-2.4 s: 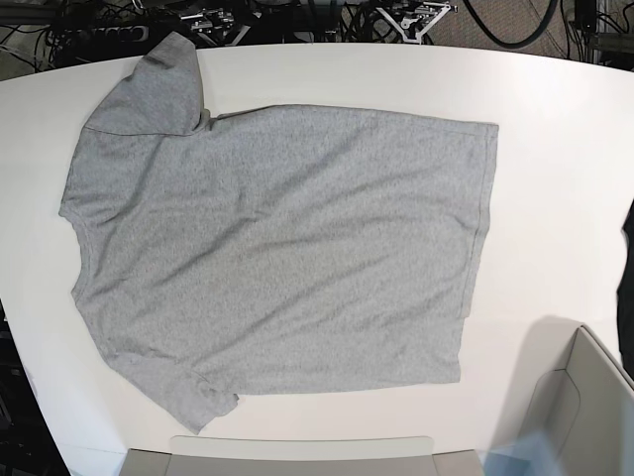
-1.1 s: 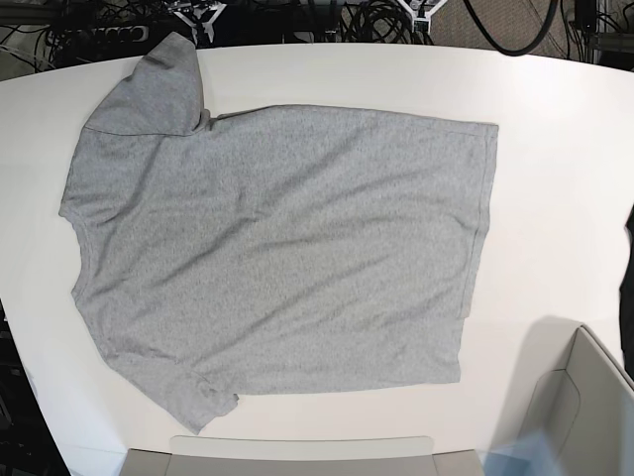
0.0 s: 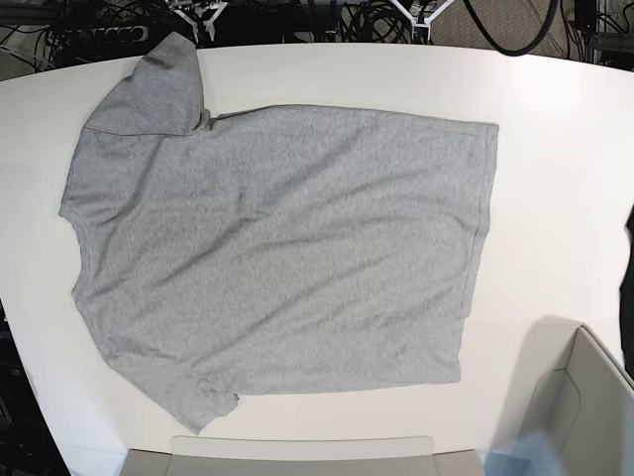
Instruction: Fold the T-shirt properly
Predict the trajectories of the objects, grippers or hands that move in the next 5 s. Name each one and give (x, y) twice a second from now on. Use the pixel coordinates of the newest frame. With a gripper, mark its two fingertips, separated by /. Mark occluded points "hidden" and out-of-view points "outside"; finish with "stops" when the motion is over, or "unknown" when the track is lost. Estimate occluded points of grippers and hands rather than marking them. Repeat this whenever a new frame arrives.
robot's left gripper: (410, 2)/(409, 2) outside (458, 1)/(458, 1) (515, 34)/(514, 34) (538, 151)/(537, 151) (482, 211)/(481, 211) (482, 216)/(480, 216) (482, 210)/(474, 210) (480, 207)/(472, 207) (499, 164)/(485, 169) (502, 146)/(492, 154)
robot's right gripper: (210, 3)/(210, 3) outside outside outside (95, 107)/(94, 107) (68, 235)/(62, 233) (95, 178)/(80, 167) (91, 119)/(86, 106) (111, 108)/(110, 94) (139, 112)/(135, 99) (134, 111)/(129, 99)

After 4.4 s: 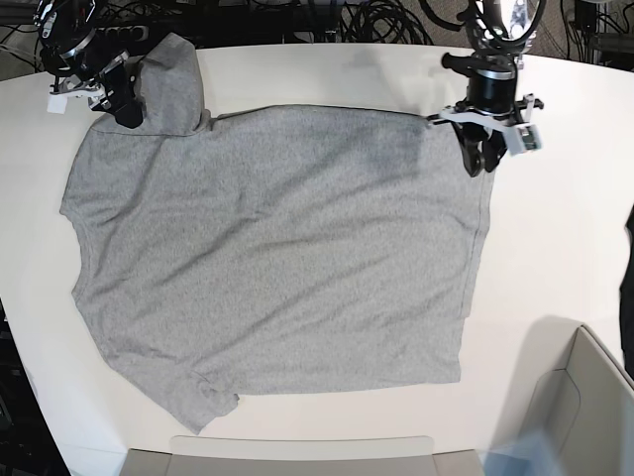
grey T-shirt: (269, 246) (269, 246) (269, 246) (269, 246) (268, 247) (282, 225) (282, 247) (282, 255) (282, 263) (284, 270) (286, 276)
robot's left gripper: (478, 168)/(464, 170) (505, 151)/(495, 159) (498, 138)/(488, 144) (469, 133)/(458, 137) (478, 139)/(476, 140) (501, 109)/(499, 109) (509, 155)/(507, 156) (502, 192)/(500, 193) (500, 222)/(498, 223) (496, 228)/(494, 230) (497, 237)/(495, 238)
robot's right gripper: (137, 116)/(135, 103) (133, 110)/(128, 98) (133, 110)/(128, 98) (147, 112)/(140, 100) (138, 102)/(137, 101) (120, 96)/(119, 95) (92, 149)/(91, 148) (126, 192)/(125, 192) (121, 222)/(119, 222) (141, 241)/(139, 241) (132, 274)/(130, 274)

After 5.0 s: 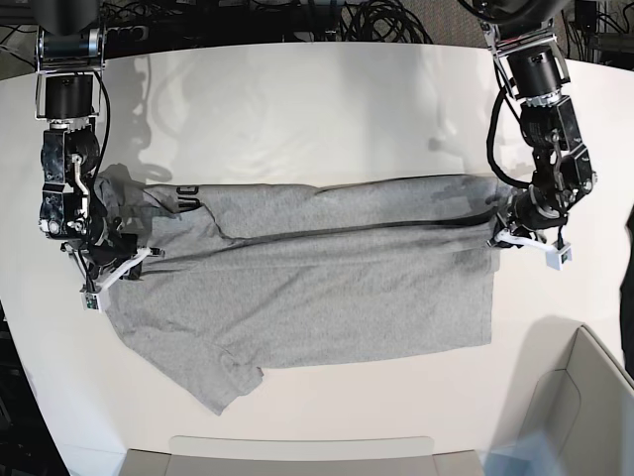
grey T-shirt: (286, 276) (286, 276) (286, 276) (286, 276) (286, 276) (288, 247) (305, 214) (326, 194) (334, 184) stops
robot's left gripper: (497, 237)/(495, 238) (512, 255)/(500, 261) (508, 212)/(496, 216) (490, 198)/(477, 201) (468, 194)/(466, 194) (476, 166)/(474, 166) (517, 114)/(514, 114) (541, 95)/(539, 95) (563, 114)/(554, 114) (570, 165)/(560, 165) (546, 185)/(537, 185)
robot's right gripper: (132, 274)/(130, 274) (137, 274)/(117, 271) (100, 220)/(81, 214) (94, 208)/(77, 200) (103, 203)/(95, 201) (79, 175)/(75, 174) (117, 123)/(113, 122) (131, 111)/(127, 110) (142, 115)/(121, 115) (122, 218)/(100, 219) (197, 253)/(177, 253)

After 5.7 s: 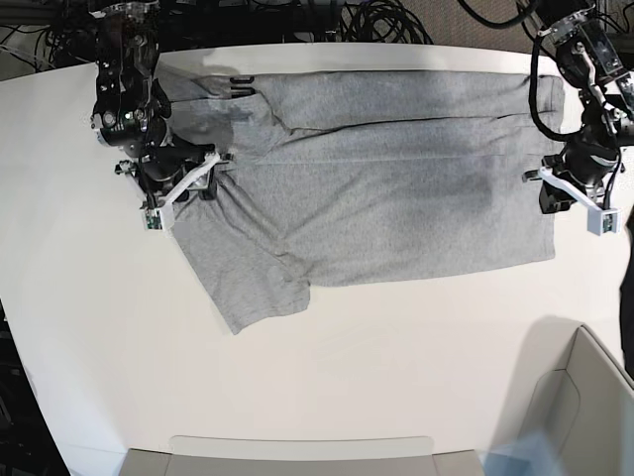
grey T-shirt: (341, 180) (341, 180) (341, 180) (341, 180) (341, 180) (342, 180) (340, 178) (341, 178) (342, 172) (342, 161) (342, 149)
robot's left gripper: (549, 199)/(540, 199) (530, 198)/(520, 197) (528, 217)/(518, 217) (523, 214)/(515, 216) (538, 254)/(530, 258) (532, 245)/(524, 249) (508, 241)/(508, 241) (533, 253)/(533, 253) (551, 242)/(551, 242) (563, 208)/(563, 208) (563, 184)/(562, 184)
robot's right gripper: (205, 201)/(183, 201) (168, 319)/(149, 313) (194, 286)/(175, 283) (233, 282)/(214, 282) (234, 280)/(215, 280) (235, 280)/(215, 280) (229, 279)/(227, 279) (229, 290)/(228, 290) (211, 290)/(209, 290) (217, 246)/(215, 247) (192, 229)/(190, 230)

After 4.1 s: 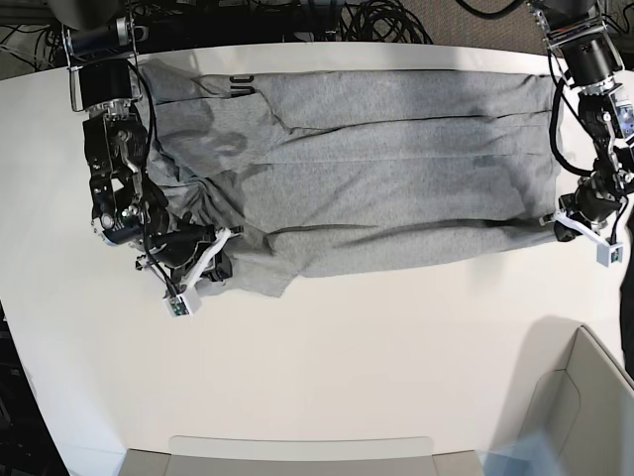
grey T-shirt: (343, 171) (342, 158) (342, 146) (340, 137) (336, 132) stops
robot's left gripper: (550, 236)/(550, 236) (568, 204)/(568, 204) (566, 182)/(565, 182) (563, 153)/(563, 153) (557, 116)/(556, 116) (564, 139)/(554, 139) (545, 144)/(533, 143) (551, 147)/(540, 146) (539, 147)/(528, 147) (565, 149)/(554, 152) (544, 137)/(534, 141)
robot's right gripper: (220, 277)/(218, 277) (208, 244)/(206, 244) (189, 227)/(187, 227) (170, 191)/(169, 192) (146, 164)/(144, 164) (143, 155)/(142, 155) (161, 126)/(141, 128) (167, 111)/(148, 113) (152, 119)/(132, 120) (145, 124)/(126, 125) (144, 128)/(125, 129)

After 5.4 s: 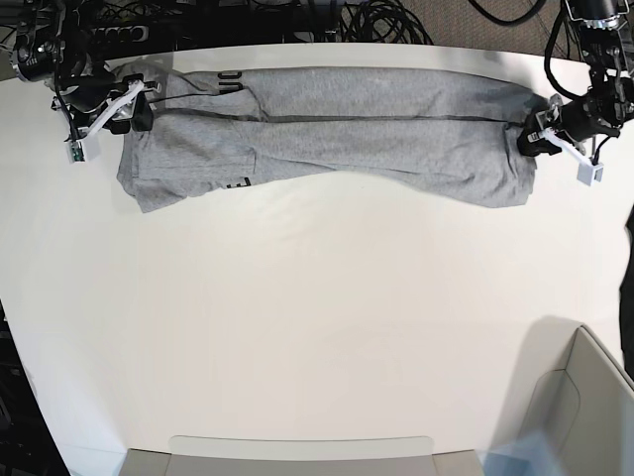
grey T-shirt: (331, 130) (329, 131) (342, 134) (357, 139) (348, 140) (333, 139) (318, 139) (314, 138) stops
robot's left gripper: (525, 140)/(515, 142) (513, 135)/(511, 134) (568, 157)/(566, 158) (571, 168)/(568, 168) (483, 145)/(480, 144) (410, 141)/(407, 140) (358, 143)/(355, 141) (342, 136)/(334, 132) (345, 144)/(337, 139) (406, 150)/(398, 147) (404, 147)/(397, 144)
robot's right gripper: (144, 128)/(125, 129) (141, 129)/(122, 130) (144, 142)/(124, 142) (146, 146)/(126, 147) (147, 149)/(127, 150) (146, 152)/(127, 152) (146, 151)/(127, 151) (147, 149)/(127, 150) (152, 158)/(132, 158) (164, 163)/(152, 154) (185, 136)/(174, 127)

